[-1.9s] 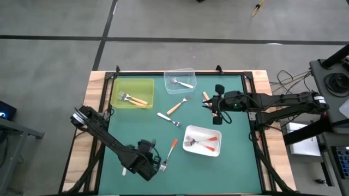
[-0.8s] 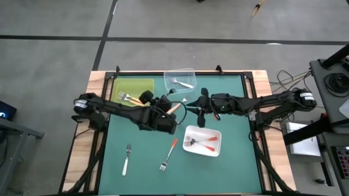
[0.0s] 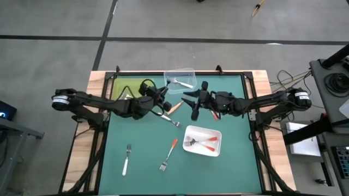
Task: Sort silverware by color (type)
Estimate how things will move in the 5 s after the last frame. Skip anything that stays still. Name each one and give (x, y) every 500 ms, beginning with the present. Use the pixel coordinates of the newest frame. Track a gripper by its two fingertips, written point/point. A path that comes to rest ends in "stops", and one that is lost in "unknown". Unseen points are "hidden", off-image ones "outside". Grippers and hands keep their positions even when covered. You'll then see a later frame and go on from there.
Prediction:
white-handled fork: (164, 91) (176, 91) (180, 92) (182, 93) (187, 93) (196, 102) (191, 105) (189, 108) stops
robot's left gripper: (166, 88)/(167, 88) (177, 88)/(178, 89) (182, 90)/(183, 90) (182, 89)/(183, 90) (183, 93)/(187, 98) (186, 104)/(186, 111) (189, 98)/(190, 104) (192, 99)/(192, 101) (192, 99)/(192, 99) stops
robot's right gripper: (181, 97)/(183, 93) (181, 88)/(184, 82) (182, 85)/(184, 81) (184, 81)/(184, 81) (187, 82)/(187, 82) (191, 91)/(191, 91) (186, 97)/(186, 97) (185, 97)/(185, 97) (185, 97)/(185, 96) (184, 96)/(184, 92) (184, 95)/(183, 89)

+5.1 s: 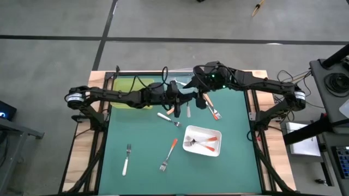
white-handled fork: (188, 107) (186, 95) (184, 82) (183, 78) (184, 77) (184, 73) (185, 66) hidden (181, 79) stops
robot's left gripper: (192, 98)/(192, 98) (189, 88)/(189, 88) (184, 69)/(184, 69) (182, 66)/(182, 66) (182, 66)/(182, 66) (179, 64)/(182, 67) (163, 60)/(169, 67) (154, 62)/(159, 69) (149, 62)/(155, 70) stops
robot's right gripper: (184, 95)/(183, 89) (188, 83)/(190, 76) (190, 83)/(193, 78) (182, 77)/(185, 72) (183, 73)/(183, 72) (185, 71)/(185, 70) (181, 69)/(181, 68) (179, 75)/(179, 74) (180, 82)/(180, 81) stops

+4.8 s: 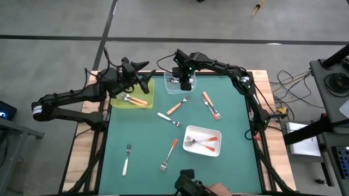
white-handled fork: (127, 160) (127, 160) (127, 160) (127, 160) (127, 160) (127, 160) (127, 160) (127, 160) (127, 160) hidden (150, 130)
robot's left gripper: (149, 62)/(155, 69) (149, 62)/(155, 69) (149, 62)/(155, 69) (150, 65)/(155, 72) (149, 96)/(154, 101) (144, 131)/(150, 135) (127, 158)/(134, 162) (122, 158)/(130, 162) (126, 159)/(128, 161) (132, 153)/(132, 153) (155, 118)/(155, 118)
robot's right gripper: (180, 82)/(180, 81) (181, 84)/(181, 83) (180, 85)/(179, 81) (180, 81)/(180, 77) (185, 75)/(185, 72) (192, 84)/(192, 81) (193, 87)/(193, 85) (191, 92)/(191, 90) (191, 96)/(190, 94) (191, 99)/(191, 97) (182, 99)/(182, 97)

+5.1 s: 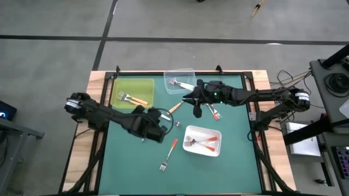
white-handled fork: (150, 130) (151, 130) (149, 130) (149, 129) (149, 129) (148, 128) hidden (180, 74) (184, 67) (182, 68) (181, 68)
robot's left gripper: (157, 116)/(157, 116) (159, 135)/(159, 135) (155, 130)/(155, 131) (150, 124)/(153, 129) (151, 127)/(153, 129) (153, 128)/(153, 128) (174, 106)/(175, 106) (182, 69)/(182, 70) (182, 65)/(182, 65) (180, 64)/(181, 64) (182, 67)/(183, 67)
robot's right gripper: (182, 100)/(183, 98) (184, 102)/(184, 100) (184, 102)/(184, 100) (184, 102)/(184, 100) (184, 102)/(184, 100) (184, 102)/(184, 100) (193, 99)/(193, 97) (198, 95)/(198, 93) stops

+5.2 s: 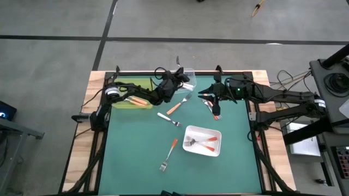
white-handled fork: (181, 69) (181, 68) (181, 68) (181, 71) (183, 73) (182, 76) (181, 80) stops
robot's left gripper: (182, 68)/(183, 68) (182, 67)/(182, 67) (181, 68)/(182, 67) (181, 68)/(183, 67) (181, 68)/(183, 67) (181, 68)/(183, 67) (192, 67)/(194, 68) (182, 75)/(184, 78) (165, 94)/(167, 98) (152, 116)/(154, 119) (143, 115)/(146, 118)
robot's right gripper: (198, 96)/(198, 94) (198, 96)/(198, 94) (198, 96)/(198, 94) (198, 96)/(199, 94) (198, 96)/(199, 94) (198, 97)/(199, 94) (199, 98)/(199, 96) (202, 102)/(203, 100) (205, 107)/(206, 106) (212, 116)/(213, 114) (210, 124)/(210, 122)

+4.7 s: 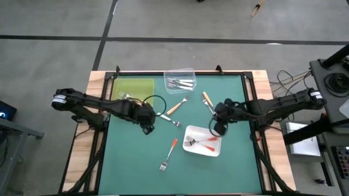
robot's left gripper: (145, 117)/(147, 120) (143, 109)/(147, 112) (143, 107)/(147, 108) (142, 105)/(146, 107) (142, 105)/(146, 107) (156, 103)/(159, 106) (161, 119)/(163, 122) (158, 120)/(159, 124) (165, 116)/(165, 120) (166, 115)/(167, 120) (166, 113)/(166, 117)
robot's right gripper: (212, 118)/(213, 117) (211, 124)/(211, 122) (219, 125)/(219, 123) (226, 122)/(225, 120) (222, 123)/(222, 121) (217, 114)/(217, 112) (222, 114)/(223, 112) (218, 108)/(219, 106) (219, 98)/(221, 97) (217, 99)/(218, 98) (214, 102)/(215, 101)

